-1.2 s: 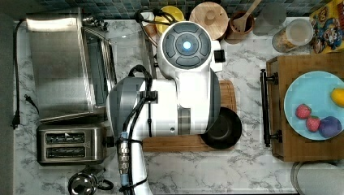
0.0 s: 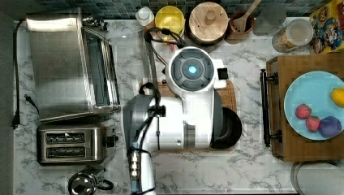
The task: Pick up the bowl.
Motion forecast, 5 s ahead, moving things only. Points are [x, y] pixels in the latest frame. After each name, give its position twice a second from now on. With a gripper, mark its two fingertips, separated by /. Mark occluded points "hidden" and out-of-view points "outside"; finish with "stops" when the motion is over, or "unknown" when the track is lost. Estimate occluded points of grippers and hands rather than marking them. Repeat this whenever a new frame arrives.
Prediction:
gripper: [188, 85]/[184, 81] [217, 104]/[212, 99] [236, 124]/[226, 112] [241, 129]/[230, 118] [254, 135]/[242, 124] [259, 144]/[248, 135] [255, 143]/[242, 135] [250, 144]/[239, 136] [245, 149]/[234, 140] [241, 142]/[237, 138] [240, 140]/[237, 137]

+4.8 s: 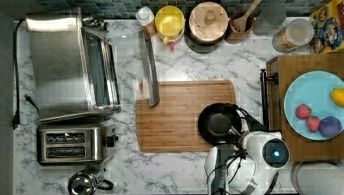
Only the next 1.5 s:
black bowl: [219, 124] [218, 119] [213, 98] [195, 73]
gripper: [242, 139]/[239, 136] [239, 136]/[236, 133] [242, 114]/[238, 110] [227, 84]/[222, 82]

